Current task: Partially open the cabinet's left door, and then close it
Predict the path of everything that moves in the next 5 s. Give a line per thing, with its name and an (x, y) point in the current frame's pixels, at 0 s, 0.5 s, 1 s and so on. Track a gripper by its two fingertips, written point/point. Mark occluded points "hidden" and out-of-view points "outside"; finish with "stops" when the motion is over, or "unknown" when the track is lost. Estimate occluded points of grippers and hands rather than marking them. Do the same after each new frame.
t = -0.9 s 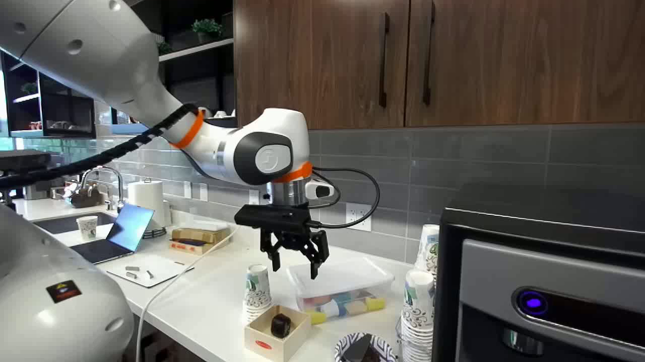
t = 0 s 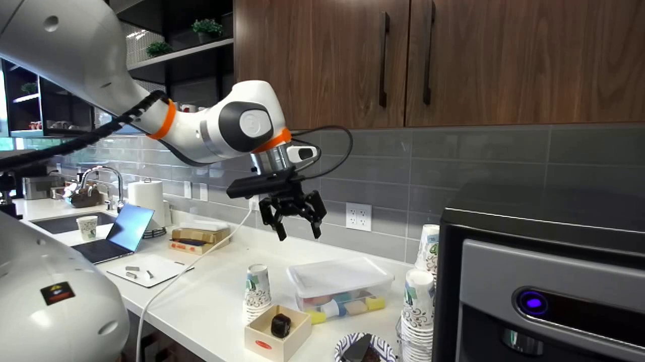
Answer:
black two-finger gripper: (282, 239)/(317, 237) (294, 174)/(325, 161) (306, 110)/(333, 84) (327, 76)/(351, 46) (357, 63)/(384, 32) (375, 59)/(401, 27) (393, 49)/(421, 14) (395, 50)/(424, 15) (368, 66)/(395, 41) (370, 68)/(397, 45) (382, 64)/(410, 42)

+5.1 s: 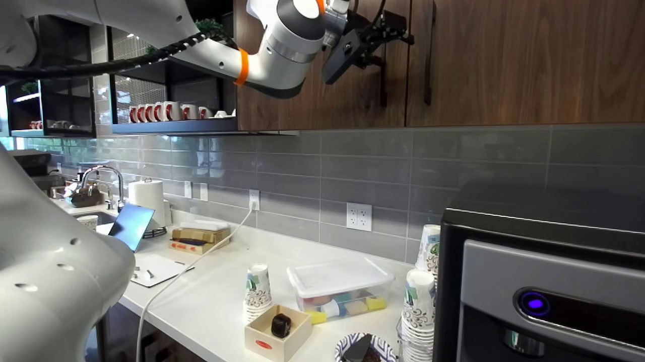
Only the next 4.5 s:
brown wooden cabinet door: (321, 63) (317, 63) (312, 63) (307, 62) (299, 61) (296, 61) (296, 61) (302, 62) (310, 63) (315, 63)
black two-finger gripper: (385, 63)/(413, 41) (374, 56)/(400, 31) (362, 50)/(386, 21) (351, 43)/(372, 10) (337, 37)/(356, 2) (336, 35)/(358, 2) (338, 35)/(362, 3) (349, 39)/(377, 8) (365, 48)/(397, 22) (373, 56)/(408, 33)

